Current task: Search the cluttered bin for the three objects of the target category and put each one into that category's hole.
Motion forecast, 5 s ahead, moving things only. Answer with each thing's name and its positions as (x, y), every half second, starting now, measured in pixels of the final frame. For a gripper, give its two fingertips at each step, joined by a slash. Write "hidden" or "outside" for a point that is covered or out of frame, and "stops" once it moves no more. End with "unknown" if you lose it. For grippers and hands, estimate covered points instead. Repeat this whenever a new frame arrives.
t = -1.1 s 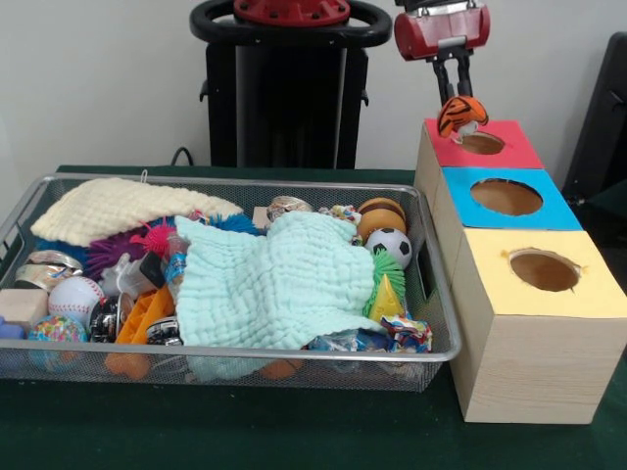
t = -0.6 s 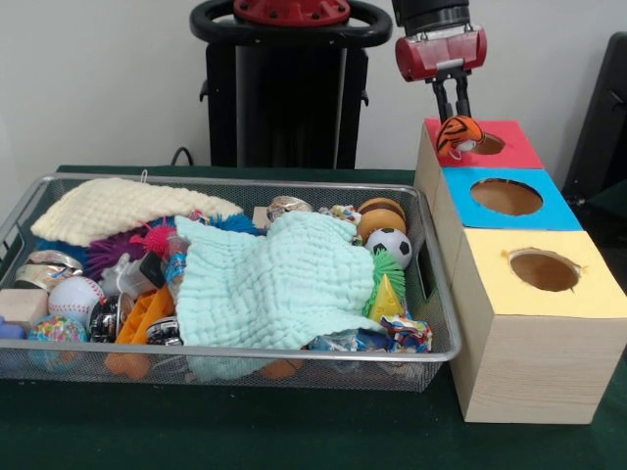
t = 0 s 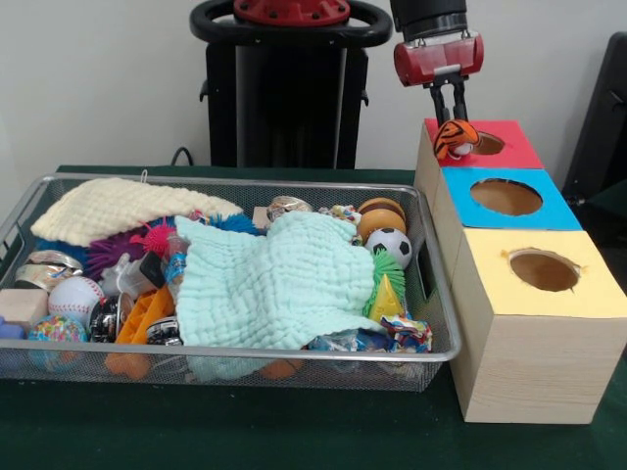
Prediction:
orange striped plush tiger: (456, 139) (457, 139) (457, 138) (459, 128) (461, 119) (462, 119) (462, 120) (462, 121) (467, 122) (473, 123) (478, 128)
gripper: (454, 130)/(452, 131) (454, 130)/(452, 131) (455, 130)/(453, 131) (458, 119)/(456, 119) (461, 110)/(459, 111) (461, 111)/(459, 112) (462, 112)/(460, 112) (462, 113)/(460, 113) (466, 115)/(463, 115) (475, 115)/(473, 115) (485, 113)/(475, 115)

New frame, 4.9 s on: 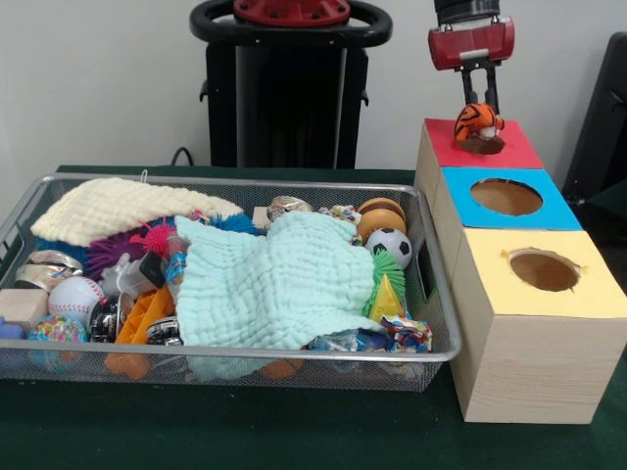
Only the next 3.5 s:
orange striped plush tiger: (478, 122) (479, 141) hidden hidden hidden hidden hidden hidden
gripper: (481, 114)/(478, 114) (500, 117)/(468, 122) (499, 120)/(466, 125) (494, 98)/(458, 103) (488, 66)/(452, 70) (451, 55)/(413, 57) (426, 87)/(386, 88) (386, 151)/(345, 150)

